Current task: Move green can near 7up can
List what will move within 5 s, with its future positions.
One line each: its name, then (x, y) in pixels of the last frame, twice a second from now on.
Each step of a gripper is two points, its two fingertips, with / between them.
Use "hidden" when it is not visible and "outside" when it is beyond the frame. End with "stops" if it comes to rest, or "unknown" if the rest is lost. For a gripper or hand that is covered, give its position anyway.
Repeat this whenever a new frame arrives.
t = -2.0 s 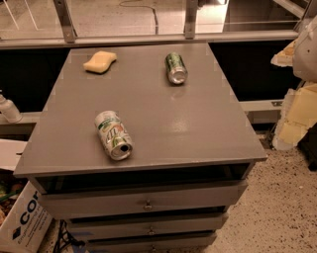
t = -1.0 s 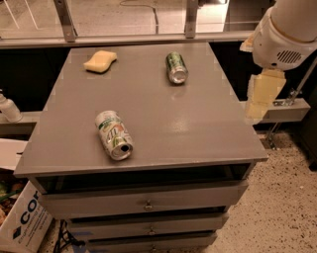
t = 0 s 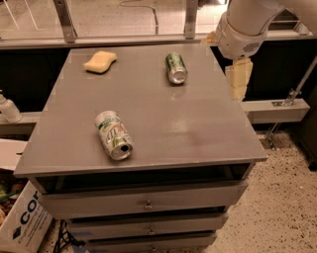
gripper with yellow fingers: (202, 42)/(237, 101) (207, 43)/(241, 103) (194, 39)/(231, 92) (178, 37)/(223, 80) (170, 38)/(222, 72) (162, 43)/(219, 67) (158, 46)/(216, 64) (159, 51)/(218, 66) (158, 58)/(216, 67) (155, 66)/(212, 68) (152, 70)/(208, 70)

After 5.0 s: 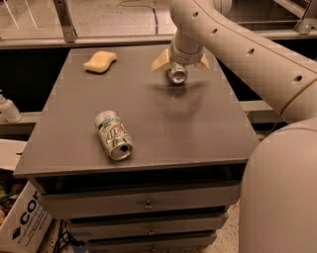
green can: (176, 68) (177, 69) (176, 69) (182, 68) (191, 69) (195, 75) (191, 79) (189, 89) (189, 98) (179, 115) (168, 132)
gripper with yellow fingers: (152, 70)/(208, 70) (158, 75)/(198, 75) (164, 81)/(190, 78) (170, 80)/(196, 77) (179, 82)/(207, 79) (183, 89)/(212, 85) (182, 94)/(210, 88) (183, 106)/(208, 96) (186, 117)/(207, 104) (180, 135)/(197, 119) (174, 154)/(187, 134)

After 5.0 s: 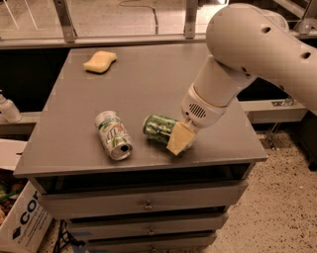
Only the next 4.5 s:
green can: (168, 132) (158, 141) (152, 146) (152, 146) (151, 147) (154, 174) (158, 234) hidden hidden hidden
white 7up can: (114, 135) (112, 136) (106, 138) (108, 137) (107, 137) (110, 136) (116, 135) (111, 136) (110, 137) (114, 135)
gripper with yellow fingers: (174, 154)/(187, 134) (166, 164)/(178, 143) (162, 171)/(173, 148) (161, 172)/(173, 147) (159, 174)/(173, 144) (152, 181)/(176, 129) (151, 184)/(178, 124) (149, 183)/(179, 124) (148, 183)/(179, 124) (152, 177)/(183, 116)

